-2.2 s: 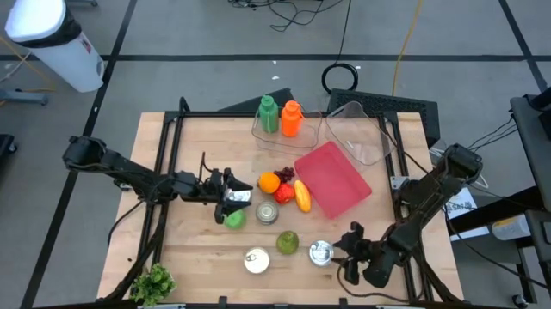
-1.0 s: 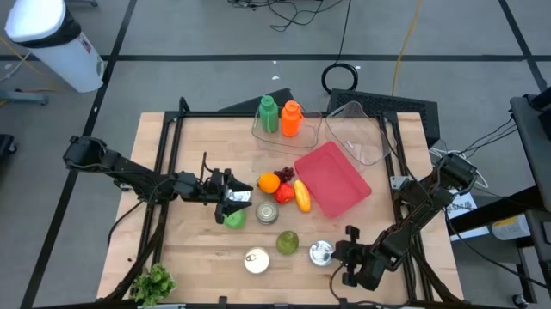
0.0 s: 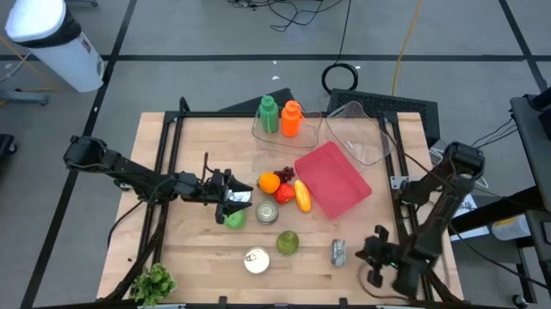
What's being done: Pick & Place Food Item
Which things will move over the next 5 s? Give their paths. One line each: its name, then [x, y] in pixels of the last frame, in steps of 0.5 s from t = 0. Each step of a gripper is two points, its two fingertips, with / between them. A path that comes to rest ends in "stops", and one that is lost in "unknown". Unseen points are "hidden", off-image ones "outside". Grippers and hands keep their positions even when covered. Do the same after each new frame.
silver pull-tab can: [338, 252] [338, 252] [338, 252] [338, 252] [338, 252] [340, 248] [341, 246] [343, 245] [339, 234] [333, 221] [327, 200]
robot's right gripper: [355, 255]/[355, 255] [353, 307]/[352, 306] outside [326, 287]/[330, 264] [335, 260]/[348, 245] [336, 253]/[349, 241] [340, 250]/[353, 238] [341, 248]/[352, 235] [345, 249]/[349, 242] [341, 253]/[343, 246] [329, 201]/[334, 193]

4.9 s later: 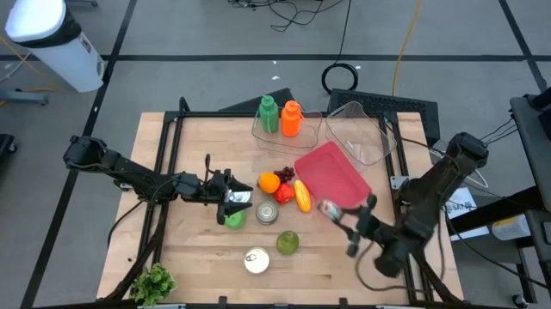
silver pull-tab can: [329, 209] [320, 163] [317, 144] [321, 156] [321, 169] [317, 175] [317, 175] [316, 175] [316, 175] [315, 173] [314, 171]
robot's right gripper: [332, 216]/[336, 208] [329, 152]/[335, 146] [307, 150]/[310, 143] [326, 168]/[327, 161] [324, 178]/[323, 171] [322, 180]/[319, 172] [319, 181]/[318, 171] [318, 183]/[318, 172] [315, 184]/[317, 169] [320, 183]/[321, 169] [317, 173]/[322, 159]

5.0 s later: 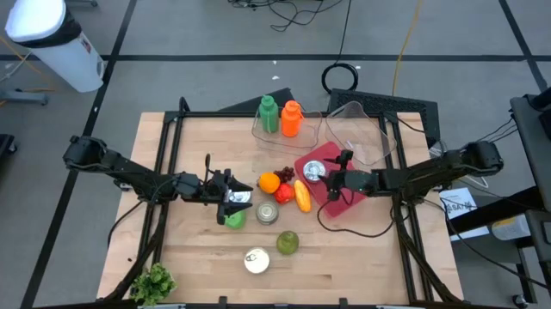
robot's left gripper: [254, 190]/[253, 205] [254, 190]/[253, 205] [253, 192]/[253, 205] [239, 206]/[245, 221] [220, 206]/[230, 218] [226, 208]/[238, 219] [224, 212]/[239, 226] [228, 213]/[239, 230] [234, 203]/[242, 223] [250, 206]/[249, 229] [248, 205]/[247, 228]
robot's right gripper: [317, 173]/[322, 159] [314, 194]/[316, 177] [316, 205]/[316, 188] stops

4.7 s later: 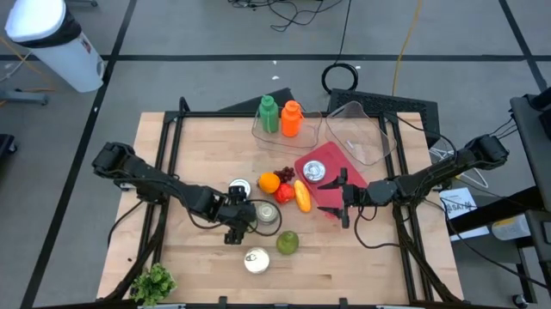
green apple: hidden hidden hidden hidden [296, 201] [304, 191] [304, 191] [309, 190] [313, 188] [329, 149] [346, 120]
robot's left gripper: [250, 205]/[249, 228] [247, 206]/[246, 228] [245, 210]/[245, 228] [256, 204]/[259, 223] [300, 188]/[302, 210] [309, 180]/[310, 200] [309, 182]/[309, 202] stops
robot's right gripper: [316, 206]/[316, 188] [316, 206]/[316, 188] [316, 206]/[316, 188] [316, 206]/[316, 188] [316, 203]/[316, 184] [313, 204]/[313, 192] [307, 199]/[308, 192] [309, 192]/[309, 191] [320, 186]/[320, 186] [332, 151]/[332, 151] [349, 115]/[349, 115]

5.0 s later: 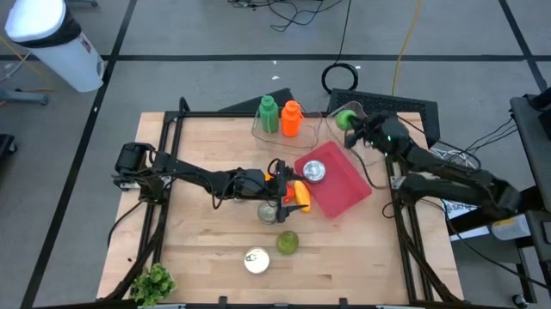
orange fruit: [269, 182] [269, 182] hidden hidden hidden hidden hidden [269, 182] [268, 183] [267, 182] [284, 185]
robot's left gripper: [307, 180]/[308, 205] [305, 174]/[307, 199] [304, 174]/[306, 198] [304, 174]/[306, 198] [303, 175]/[306, 199] [296, 178]/[297, 201] [272, 179]/[269, 201] [272, 169]/[270, 191] [272, 172]/[269, 193] [269, 170]/[268, 190] [280, 177]/[281, 192]
robot's right gripper: [349, 115]/[349, 115] [352, 108]/[352, 108] [353, 110]/[353, 110] [352, 109]/[355, 107] [345, 103]/[353, 98] [324, 173]/[323, 164] [322, 191]/[321, 181] stops

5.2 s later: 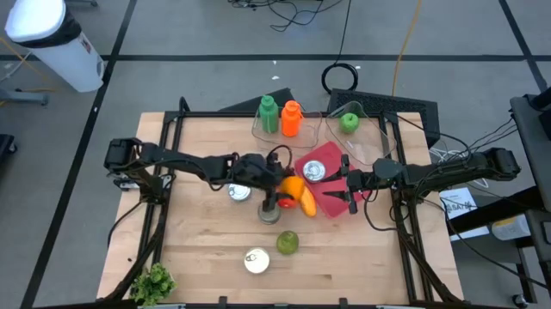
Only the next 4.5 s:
orange fruit: [292, 187] [309, 167] [309, 167] [309, 167] [312, 162] [329, 136] [339, 121] [338, 125] [335, 127] [333, 130]
robot's left gripper: [294, 178]/[294, 194] [311, 161]/[308, 177] [310, 157]/[308, 173] [311, 160]/[308, 177] [310, 158]/[307, 178] [298, 145]/[298, 164] [300, 151]/[298, 171] stops
robot's right gripper: [321, 191]/[320, 181] [321, 168]/[325, 155] [316, 179]/[320, 155] [307, 176]/[311, 154] [308, 171]/[312, 154] [326, 131]/[338, 120] [331, 122]/[343, 116] [329, 127]/[341, 121] [327, 128]/[341, 120] [328, 123]/[340, 115]

